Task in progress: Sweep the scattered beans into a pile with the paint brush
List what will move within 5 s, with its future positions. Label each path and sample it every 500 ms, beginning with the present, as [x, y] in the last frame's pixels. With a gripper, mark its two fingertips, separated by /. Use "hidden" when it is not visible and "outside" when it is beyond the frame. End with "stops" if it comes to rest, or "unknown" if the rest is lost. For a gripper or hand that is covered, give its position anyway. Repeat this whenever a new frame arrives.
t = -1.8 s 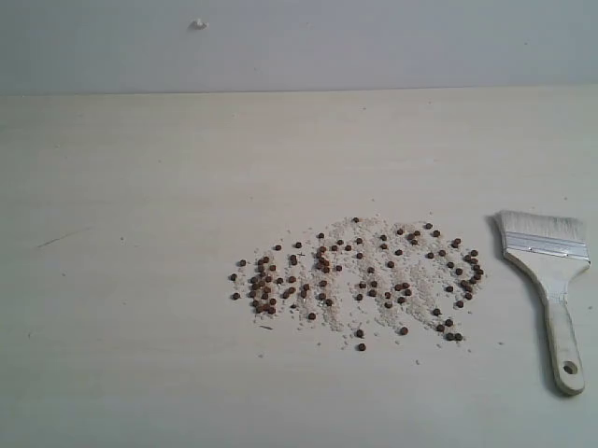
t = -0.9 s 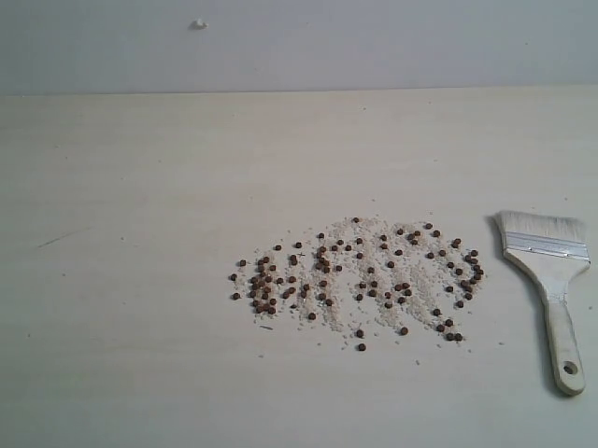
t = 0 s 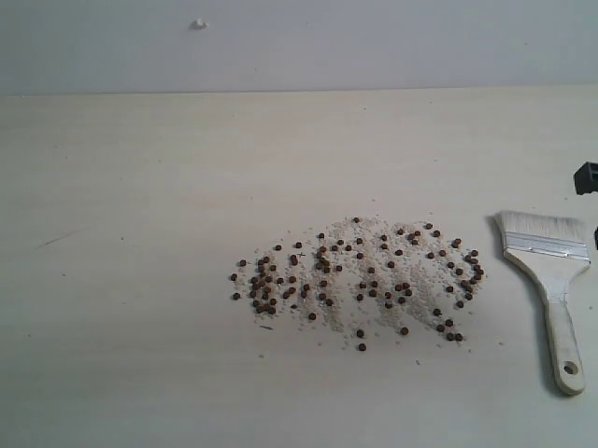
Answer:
white paint brush: [549, 284] [549, 284] [549, 284] [549, 284] [549, 284] [549, 284] [544, 283] [564, 248] [571, 193] [558, 147] [486, 153]
robot's right gripper: [595, 239]/outside [552, 272]/outside [506, 250]/[556, 255] [520, 287]/[580, 291] [516, 292]/[574, 299] [516, 290]/[573, 297] [529, 295]/[564, 297] [552, 269]/[588, 267] [596, 227]/outside [555, 169]/[593, 165] [463, 169]/[494, 171]

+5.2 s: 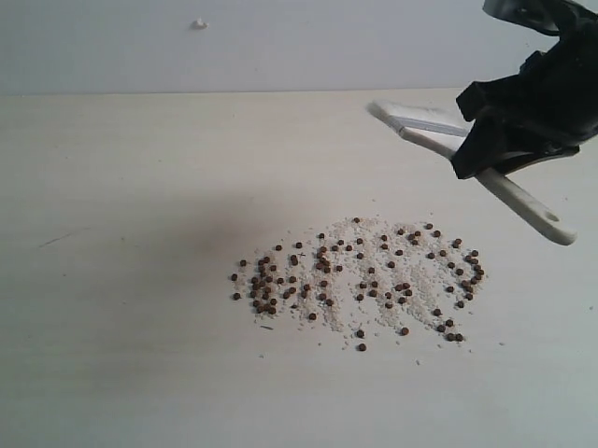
white paint brush: [461, 156] [453, 143] [444, 162] [430, 141] [369, 108] [351, 125] [344, 132] [345, 132] [344, 130] [343, 127] [338, 119]
robot's left gripper: outside outside outside outside [247, 46]/[243, 107] [275, 82]/[263, 137] [299, 86]/[290, 139] [317, 90]/[308, 139] [328, 107]/[325, 124] [323, 109]/[321, 125] [318, 109]/[316, 124]
robot's right gripper: [451, 167]/[480, 168] [444, 154]/[472, 153] [435, 174]/[461, 173] [418, 149]/[442, 149] [359, 118]/[381, 120] [340, 143]/[361, 143] [340, 141]/[362, 141] [340, 140]/[361, 140] [341, 141]/[363, 141] [336, 136]/[361, 138] [339, 86]/[376, 86]

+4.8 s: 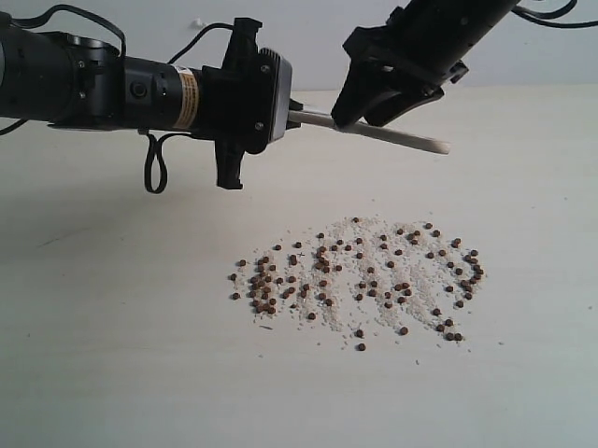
white paint brush: [341, 124] [335, 111] [304, 21] [245, 96] [229, 110] [228, 105] [230, 110] [232, 118] [234, 126] [234, 129] [235, 133]
robot's left gripper: [322, 109]/[320, 124] [309, 109]/[310, 124] [308, 55]/[316, 65] [257, 130]/[260, 139] [242, 150]/[245, 157] [241, 145]/[244, 153] [241, 149]/[244, 157] [241, 162]/[243, 171] [241, 163]/[243, 172] [241, 174]/[242, 183] [241, 175]/[242, 185]
robot's right gripper: [332, 118]/[366, 120] outside outside [528, 51]/[529, 51] [500, 40]/[501, 39] [499, 39]/[500, 39] [499, 40]/[500, 40] [499, 40]/[500, 40] [498, 25]/[498, 25] [591, 36]/[591, 36] [585, 6]/[586, 6]

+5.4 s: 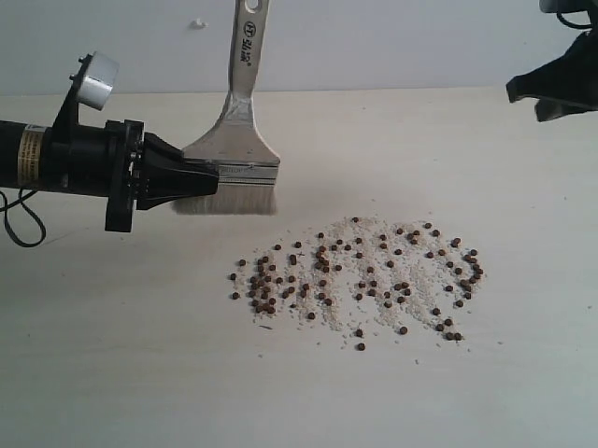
white paint brush: [235, 133] [224, 128] [215, 123] [214, 122] [214, 120] [212, 120] [209, 120] [211, 124] stops
robot's left gripper: [241, 175]/[242, 185] [217, 164]/[219, 173] [224, 162]/[227, 170] [224, 161]/[227, 168] [224, 159]/[227, 167] [224, 159]/[227, 167] [224, 159]/[227, 167] [225, 163]/[227, 172] stops
robot's right gripper: [533, 110]/[533, 110] [396, 73]/[396, 73] [317, 80]/[317, 80] [266, 54]/[266, 54] [237, 54]/[237, 54] [216, 56]/[216, 56] [220, 57]/[221, 57] [334, 63]/[334, 63] [390, 51]/[390, 50] [291, 68]/[291, 68] [277, 41]/[283, 31]

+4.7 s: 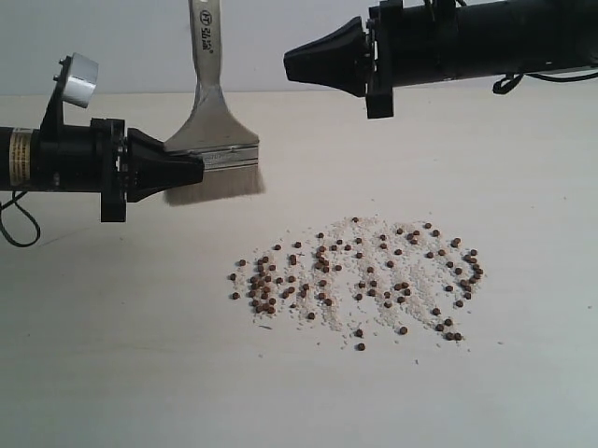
white paint brush: [211, 125] [208, 127] [208, 130] [209, 132] [209, 132] [209, 133] [209, 132] [209, 132] [231, 121] [346, 87] [440, 106]
robot's left gripper: [225, 163]/[227, 172] [225, 163]/[227, 172] [225, 170]/[226, 180] [225, 171]/[226, 181] [225, 171]/[226, 181] [225, 172]/[226, 182] [225, 173]/[226, 183] [225, 172]/[226, 182] [222, 152]/[229, 176] [172, 127]/[172, 128] [134, 160]/[134, 160]
robot's right gripper: [283, 67]/[283, 67] [242, 59]/[256, 32] [188, 63]/[208, 30] [186, 56]/[211, 41] [177, 54]/[196, 19] [150, 66]/[167, 32] [156, 44]/[162, 33] [156, 43]/[162, 35] [170, 43]/[175, 38] outside outside

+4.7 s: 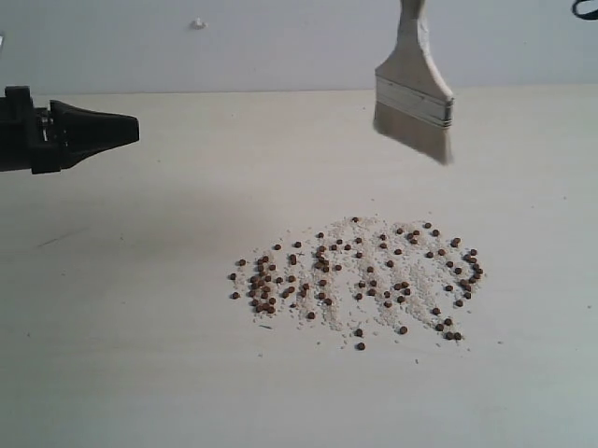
white paint brush: [413, 69] [457, 130] [501, 191] [546, 252] [535, 254] [533, 256] [535, 248] [553, 229] [575, 222] [565, 220] [514, 206]
robot's left gripper: [162, 129]/[162, 129] [80, 165]/[81, 165] outside outside stops
robot's right gripper: outside [532, 40]/[545, 35] [519, 133]/[531, 128] [514, 132]/[526, 126] [500, 136]/[511, 129] [500, 136]/[511, 129] [506, 125]/[517, 119] [555, 80]/[567, 78] [595, 90]/outside outside [595, 74]/outside

